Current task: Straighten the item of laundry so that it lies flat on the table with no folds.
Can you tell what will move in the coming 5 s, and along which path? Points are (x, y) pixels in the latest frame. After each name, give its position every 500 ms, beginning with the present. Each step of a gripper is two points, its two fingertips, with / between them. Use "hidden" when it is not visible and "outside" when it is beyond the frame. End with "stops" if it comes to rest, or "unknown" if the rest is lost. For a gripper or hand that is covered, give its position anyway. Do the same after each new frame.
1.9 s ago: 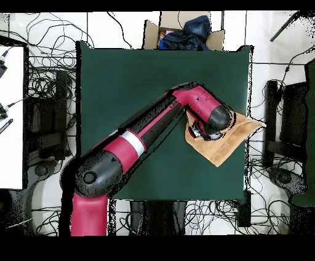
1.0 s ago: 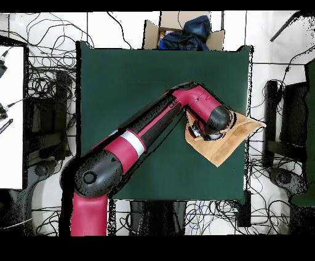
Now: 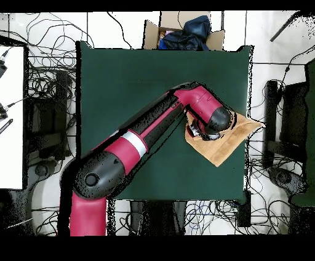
gripper: (190, 131)/(197, 127) (189, 131)/(196, 127) (190, 132)/(196, 127) (191, 133)/(198, 129) (192, 133)/(198, 128) (192, 133)/(199, 128) (196, 134)/(203, 129) (198, 133)/(202, 130) (200, 132)/(200, 132) (201, 131)/(201, 131) (207, 117)/(207, 117)

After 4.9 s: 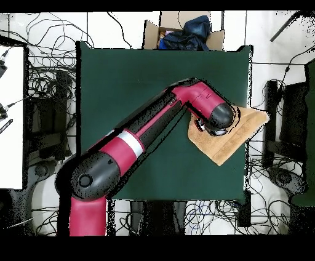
tan towel: (223, 128) (223, 125) (216, 107) (209, 94) (202, 92) (197, 93) stops
gripper: (205, 120)/(205, 120) (212, 102)/(212, 102) (207, 80)/(207, 80) (200, 71)/(200, 71) (184, 81)/(184, 81) (177, 90)/(183, 84) (176, 93)/(182, 86) (192, 109)/(197, 101) (193, 121)/(198, 114) (196, 121)/(196, 121) (197, 122)/(197, 122)

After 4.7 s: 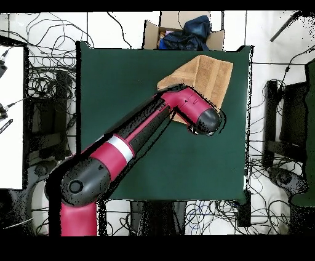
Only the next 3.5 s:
gripper: (196, 122)/(196, 122) (198, 123)/(198, 123) (202, 125)/(202, 125) (205, 125)/(205, 125) (212, 121)/(212, 121) (213, 115)/(213, 115) (209, 110)/(209, 110) (206, 112)/(206, 112)

